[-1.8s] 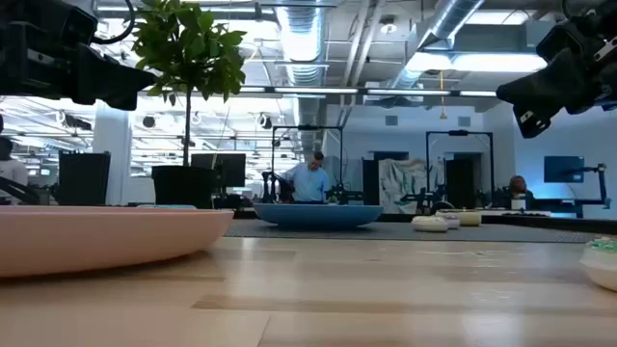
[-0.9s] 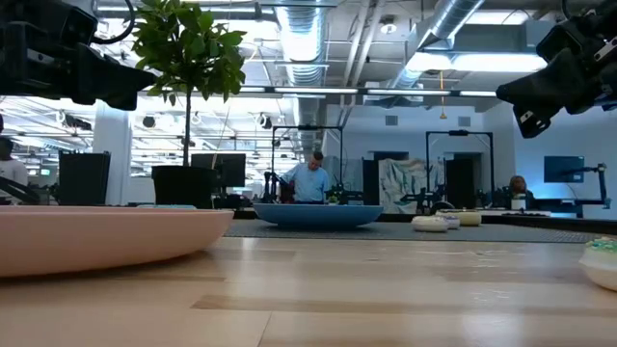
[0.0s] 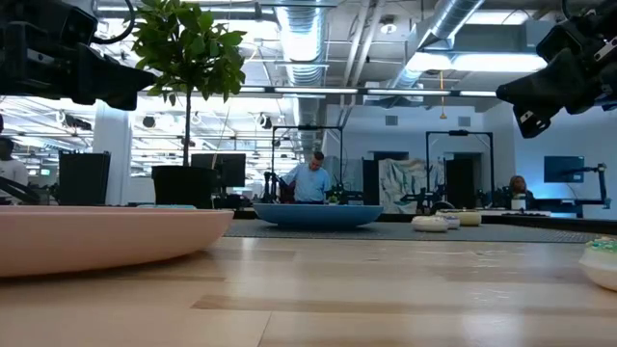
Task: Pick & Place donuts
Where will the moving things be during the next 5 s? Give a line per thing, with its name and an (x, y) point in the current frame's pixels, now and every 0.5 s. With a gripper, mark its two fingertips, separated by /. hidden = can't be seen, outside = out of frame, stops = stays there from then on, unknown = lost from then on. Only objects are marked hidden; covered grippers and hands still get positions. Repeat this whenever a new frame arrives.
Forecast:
robot's left gripper: (153, 80)/(153, 80) (153, 80)/(153, 80) (153, 78)/(153, 78) (164, 76)/(164, 76) (201, 73)/(201, 73) (115, 122)/(115, 122) (89, 140)/(98, 139) (72, 177)/(89, 172) stops

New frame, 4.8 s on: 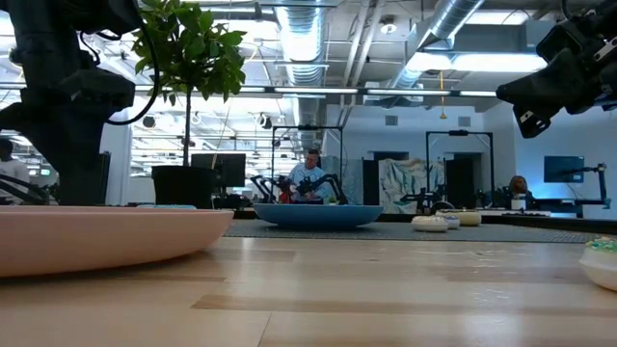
robot's left gripper: (70, 177)/(90, 172) (67, 178)/(90, 171) (68, 178)/(96, 170) (53, 206)/(78, 209) (38, 213)/(65, 218) (34, 216)/(61, 221) (29, 233)/(61, 236) (27, 232)/(59, 236) (29, 232)/(56, 235) (47, 217)/(74, 220) (136, 175)/(165, 166)

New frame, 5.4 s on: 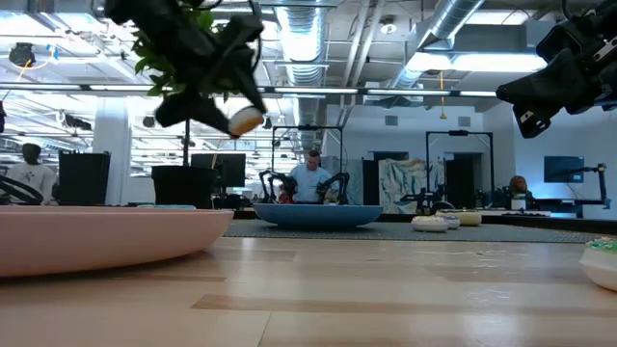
small white donut: (246, 120) (320, 158) hidden hidden hidden hidden hidden hidden hidden hidden hidden
robot's left gripper: (245, 135)/(268, 112) (314, 168)/(337, 159) (312, 194)/(333, 194) (311, 196)/(331, 193) (348, 164)/(364, 154) (404, 101)/(410, 95) (399, 47)/(399, 46) (336, 80)/(336, 80) (202, 117)/(202, 117) (170, 73)/(170, 73) (149, 32)/(149, 32)
robot's right gripper: (498, 98)/(498, 98) (498, 98)/(498, 98) (498, 98)/(498, 98) (498, 98)/(498, 98) (498, 98)/(498, 98) (498, 98)/(498, 98) (498, 98)/(498, 98) (498, 96)/(498, 96) (488, 79)/(488, 79) (456, 58)/(456, 58) (571, 83)/(571, 83)

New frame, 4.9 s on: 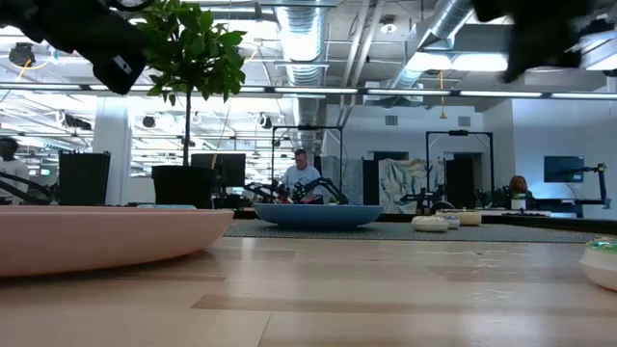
white donut with blue drizzle: hidden hidden hidden hidden hidden hidden hidden (390, 68) (209, 69) (185, 121) (162, 172)
robot's left gripper: (149, 37)/(149, 37) (147, 33)/(147, 33) (162, 43)/(162, 43) stops
robot's right gripper: (514, 84)/(514, 84) outside outside outside outside outside outside (322, 53)/(330, 68) (196, 114)/(208, 124) (175, 175)/(190, 182) (167, 170)/(202, 187)

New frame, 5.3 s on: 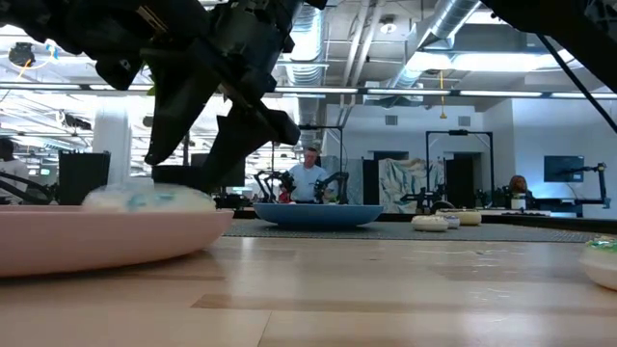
robot's left gripper: (161, 45)/(161, 45) (159, 48)/(159, 48) (156, 49)/(156, 49) (155, 53)/(155, 53) (160, 69)/(160, 69) (165, 76)/(165, 76) (152, 69)/(152, 69) (146, 93)/(146, 93) (105, 141)/(109, 135) (56, 153)/(69, 149) outside
robot's right gripper: (163, 168)/(205, 189) (206, 126)/(236, 146) (292, 111)/(293, 112) (340, 134)/(341, 134) (449, 99)/(449, 100) (476, 114)/(476, 114) (472, 117)/(472, 117) (468, 116)/(468, 116) (472, 123)/(472, 123) (475, 128)/(475, 128) (475, 130)/(475, 130)

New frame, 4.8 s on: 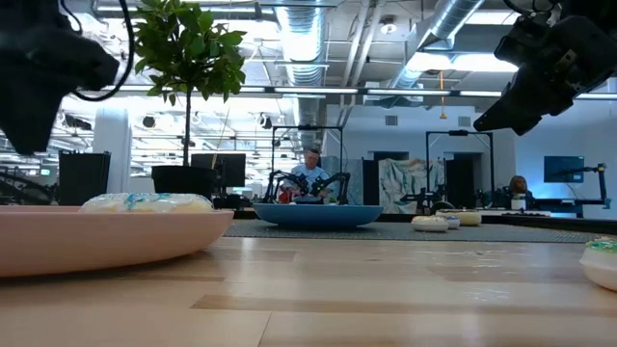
donut with pale blue icing: hidden hidden hidden hidden hidden hidden hidden hidden hidden (17, 125) (16, 191)
robot's left gripper: (21, 153)/(33, 151) outside outside outside outside outside outside outside outside outside outside

